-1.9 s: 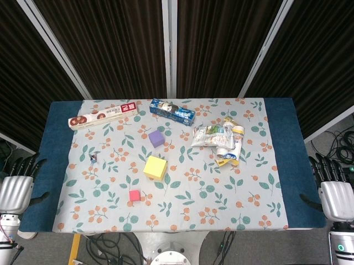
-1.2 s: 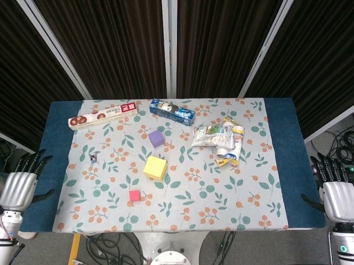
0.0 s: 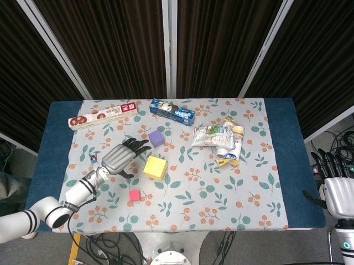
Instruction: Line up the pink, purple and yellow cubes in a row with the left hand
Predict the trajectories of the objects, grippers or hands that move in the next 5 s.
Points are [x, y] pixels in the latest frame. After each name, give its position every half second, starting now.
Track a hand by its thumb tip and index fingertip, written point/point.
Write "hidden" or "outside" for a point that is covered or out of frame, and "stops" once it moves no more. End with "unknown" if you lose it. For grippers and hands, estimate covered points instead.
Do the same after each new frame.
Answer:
yellow cube: [155, 168] [155, 168] [157, 168] [160, 166] stops
left robot hand: [133, 176]/[151, 148] [144, 178]/[161, 150] [152, 178]/[162, 155] [158, 176]/[164, 155] [160, 176]/[168, 150] [156, 161]/[164, 132] [157, 147]/[163, 118] [161, 149]/[165, 122] [161, 148]/[163, 125] [160, 147]/[161, 132] [157, 143]/[160, 129]
right robot hand: [303, 191]/[311, 152] [303, 191]/[311, 152] [303, 191]/[311, 152] [305, 191]/[314, 153] stops

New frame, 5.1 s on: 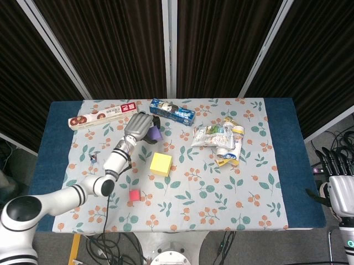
yellow cube: [161, 165] [161, 165] [161, 165] [161, 165] [161, 165] [161, 165] [161, 165] [161, 165] [164, 165] [168, 166] [169, 167]
purple cube: [154, 134] [132, 156] [135, 162] [138, 161] [138, 162] [138, 162] [139, 162] [143, 162] [149, 162] [153, 164] [154, 165]
left robot hand: [157, 142]/[159, 128] [133, 164]/[139, 152] [136, 169]/[143, 158] [137, 169]/[147, 156] [135, 170]/[147, 152] [133, 169]/[142, 150] [134, 168]/[140, 152] [138, 168]/[143, 153] [144, 168]/[150, 154] [149, 171]/[154, 156] [147, 172]/[155, 154]
right robot hand: [306, 189]/[315, 151] [301, 189]/[310, 150] [302, 190]/[311, 151] [303, 190]/[311, 151] [303, 190]/[311, 151] [302, 189]/[310, 150] [302, 189]/[310, 150] [302, 189]/[310, 150] [300, 190]/[307, 151] [295, 192]/[299, 153] [291, 193]/[293, 154]

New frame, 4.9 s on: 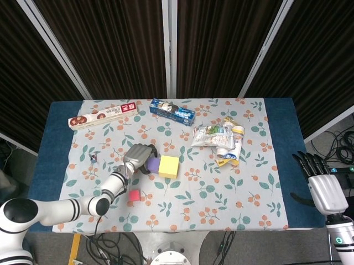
pink cube: [134, 195] [134, 195] [134, 195] [134, 195] [134, 195] [135, 190] [131, 169] [138, 161] [142, 163] [144, 163] [145, 164]
left robot hand: [150, 172]/[157, 157] [141, 171]/[150, 147] [121, 182]/[129, 159] [129, 202]/[138, 180] [133, 204]/[138, 187] [134, 196]/[136, 184] [130, 175]/[132, 163] [137, 167]/[139, 156] [141, 168]/[144, 157] [143, 169]/[146, 158] [144, 170]/[148, 158]

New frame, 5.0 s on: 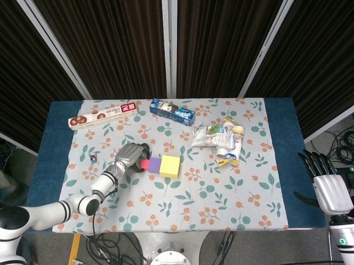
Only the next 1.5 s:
left robot hand: [144, 170]/[148, 158] [143, 171]/[153, 146] [106, 147]/[106, 116] [49, 173]/[41, 139]

